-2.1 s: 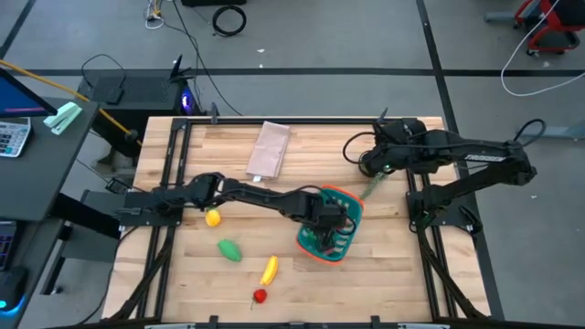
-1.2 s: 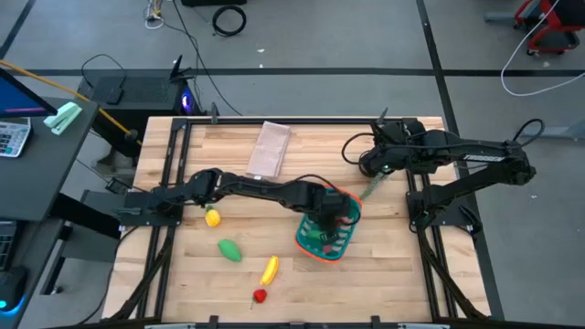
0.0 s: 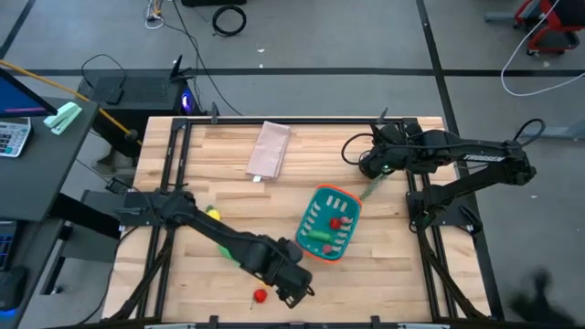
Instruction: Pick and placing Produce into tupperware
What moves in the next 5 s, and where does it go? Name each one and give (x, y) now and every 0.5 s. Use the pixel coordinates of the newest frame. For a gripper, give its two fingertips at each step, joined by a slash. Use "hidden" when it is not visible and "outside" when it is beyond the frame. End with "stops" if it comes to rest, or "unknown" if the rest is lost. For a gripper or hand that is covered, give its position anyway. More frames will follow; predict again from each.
robot's left gripper: (277, 273)/(288, 286) (268, 270)/(281, 280) (268, 266)/(282, 278) (265, 264)/(279, 276) (263, 265)/(276, 278) (270, 268)/(282, 282) (267, 269)/(274, 284) (268, 262)/(274, 278) (276, 261)/(280, 277) (271, 260)/(273, 275) (266, 266)/(267, 282)

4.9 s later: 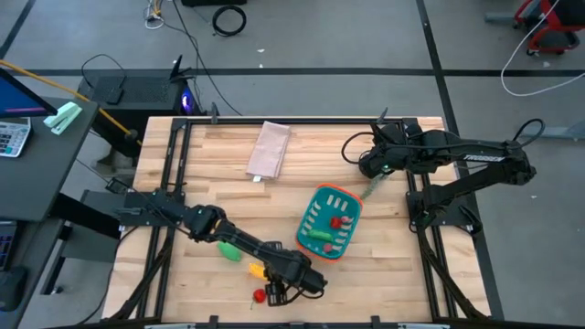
yellow banana: (262, 272) (261, 268) (269, 268) (275, 268) hidden hidden hidden (315, 208) stops
robot's left gripper: (266, 268)/(268, 284) (257, 261)/(257, 277) (256, 264)/(256, 274) (274, 261)/(275, 271) (318, 229)/(321, 238) (330, 213)/(333, 221) (321, 213)/(327, 223) (336, 214)/(342, 222) (277, 223)/(282, 231) (238, 249)/(238, 264) (206, 233)/(200, 247)
robot's right gripper: (373, 148)/(382, 142) (373, 148)/(382, 142) (373, 148)/(382, 142) (372, 147)/(381, 141) (374, 142)/(383, 137) (377, 134)/(387, 129) (378, 134)/(388, 129) (378, 137)/(387, 131) (376, 141)/(386, 135) stops

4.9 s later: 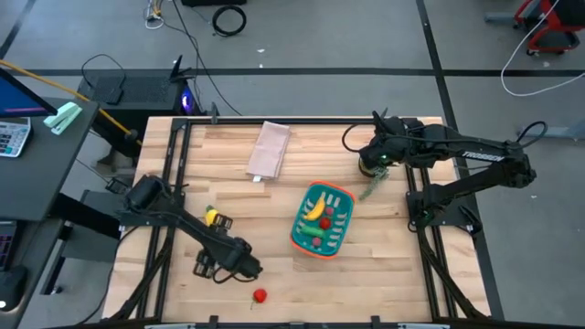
robot's left gripper: (209, 236)/(203, 250) (218, 241)/(212, 254) (227, 247)/(221, 259) (231, 249)/(224, 262) (230, 244)/(222, 259) (225, 240)/(217, 256) (235, 246)/(230, 263) (235, 245)/(230, 261) (235, 247)/(232, 260) (261, 240)/(260, 254) (309, 207)/(311, 223)

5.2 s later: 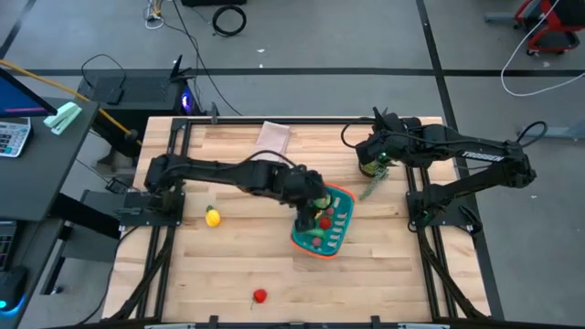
green mango: (317, 201) hidden hidden hidden (330, 223) stops
red strawberry: (324, 223) hidden hidden hidden (329, 211) stops
robot's left gripper: (317, 198)/(319, 212) (324, 212)/(327, 225) (325, 213)/(329, 227) (323, 214)/(329, 229) (307, 200)/(311, 215) (279, 202)/(284, 216) (264, 211)/(267, 223) (218, 205)/(221, 216) (205, 209)/(208, 220) stops
robot's right gripper: (370, 135)/(379, 130) (370, 135)/(380, 130) (369, 136)/(379, 131) (368, 137)/(378, 132) (363, 145)/(372, 139) (324, 184)/(327, 174) (323, 210)/(324, 198) (324, 202)/(327, 192) (335, 142)/(344, 139) (324, 183)/(327, 172) (323, 185)/(326, 174)

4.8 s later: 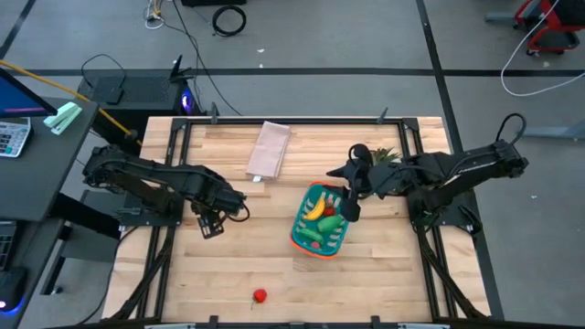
yellow lemon: hidden hidden hidden (212, 217) (212, 217) (212, 217) (212, 217) (212, 217) (214, 217) (219, 217) (225, 218)
robot's left gripper: (205, 207)/(208, 219) (207, 212)/(206, 225) (201, 212)/(195, 227) (211, 213)/(203, 225) (219, 217)/(208, 229) (215, 215)/(205, 227) (216, 215)/(205, 227) (218, 212)/(208, 223) (218, 211)/(207, 223) (220, 213)/(209, 224) (229, 214)/(222, 223)

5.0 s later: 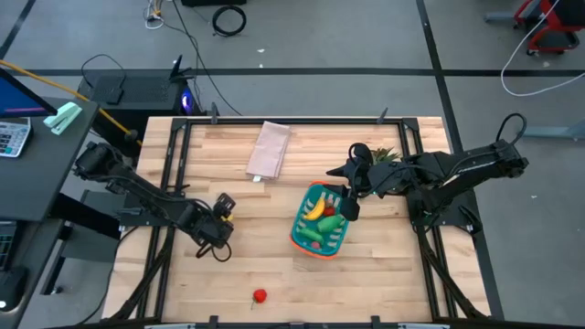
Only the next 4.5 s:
yellow lemon: (225, 218) (264, 211) (314, 224) (321, 229) (318, 236) stops
robot's left gripper: (229, 214)/(222, 223) (267, 204)/(264, 216) (320, 215)/(318, 229) (322, 223)/(321, 236) (321, 221)/(321, 237) (321, 232)/(323, 248) (274, 266)/(280, 280) (250, 299)/(260, 311) (247, 306)/(259, 316) (251, 301)/(261, 310)
robot's right gripper: (323, 185)/(326, 174) (323, 185)/(326, 174) (323, 185)/(326, 174) (323, 185)/(326, 174) (323, 185)/(326, 174) (324, 174)/(329, 163) stops

